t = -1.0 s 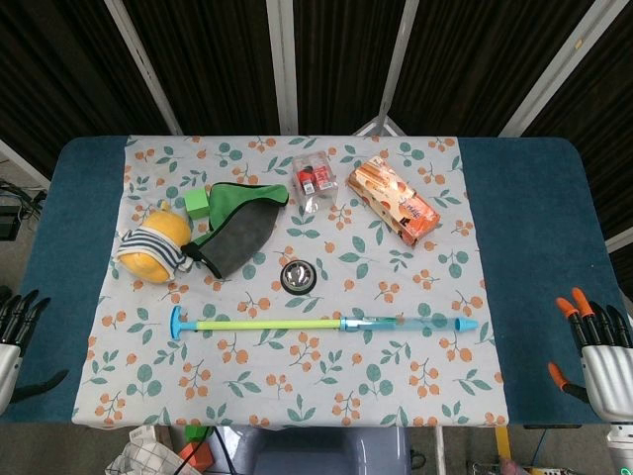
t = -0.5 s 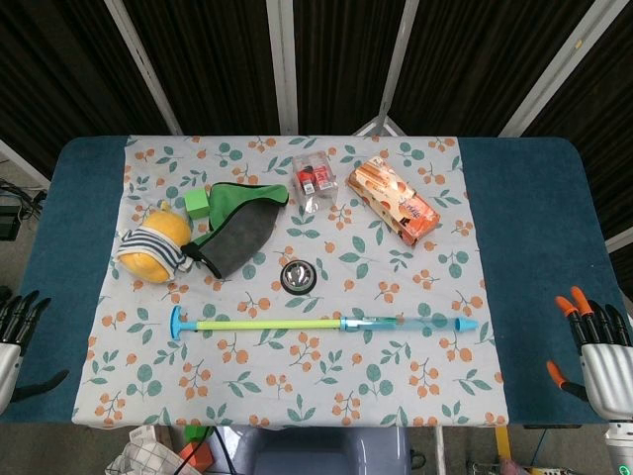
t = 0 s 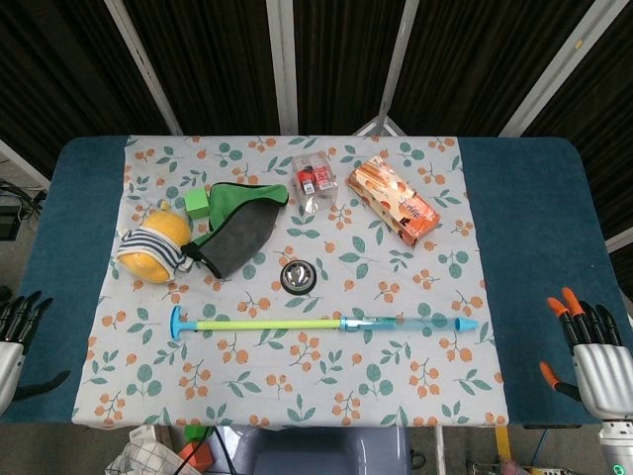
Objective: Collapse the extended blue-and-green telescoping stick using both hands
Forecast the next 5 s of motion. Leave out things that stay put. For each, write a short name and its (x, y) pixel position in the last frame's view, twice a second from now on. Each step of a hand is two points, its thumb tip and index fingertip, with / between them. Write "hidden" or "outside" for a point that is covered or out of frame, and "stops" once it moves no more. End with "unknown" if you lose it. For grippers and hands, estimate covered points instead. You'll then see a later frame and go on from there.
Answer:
left robot hand: (69, 372)/(51, 299) (69, 372)/(52, 299) (71, 372)/(54, 299) (71, 371)/(55, 299) (72, 370)/(56, 299) (81, 369)/(68, 300) (107, 362)/(101, 304) (162, 339)/(163, 301) (197, 338)/(199, 304) (202, 331)/(204, 299) (201, 330)/(203, 301)
right robot hand: (542, 363)/(549, 299) (500, 354)/(497, 305) (461, 342)/(455, 301) (455, 339)/(450, 302) (458, 338)/(458, 305) stops

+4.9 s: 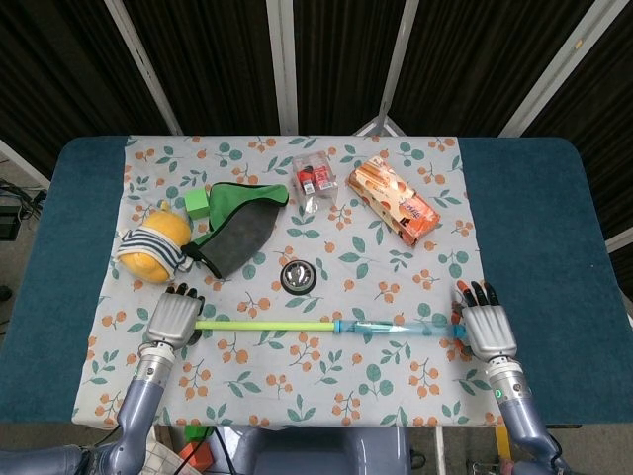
blue-and-green telescoping stick: (318, 327) (319, 326) (322, 327) (325, 323) (323, 319) (319, 316) (316, 314) (311, 314) (308, 315) (311, 317) (312, 323)
left robot hand: (201, 331)/(203, 301) (202, 330)/(204, 302) (208, 332)/(209, 304) (213, 329)/(215, 301) (218, 324)/(218, 297) (223, 321)/(222, 293) (229, 319)/(229, 290) (235, 316)/(234, 288) (240, 316)/(239, 288) (247, 320)/(246, 290) (246, 327)/(246, 291)
right robot hand: (458, 339)/(456, 306) (458, 339)/(456, 306) (456, 339)/(455, 307) (451, 334)/(450, 303) (443, 332)/(442, 302) (430, 330)/(428, 300) (417, 328)/(414, 297) (397, 329)/(394, 297) (386, 331)/(382, 299) (385, 333)/(381, 301) (384, 336)/(381, 305)

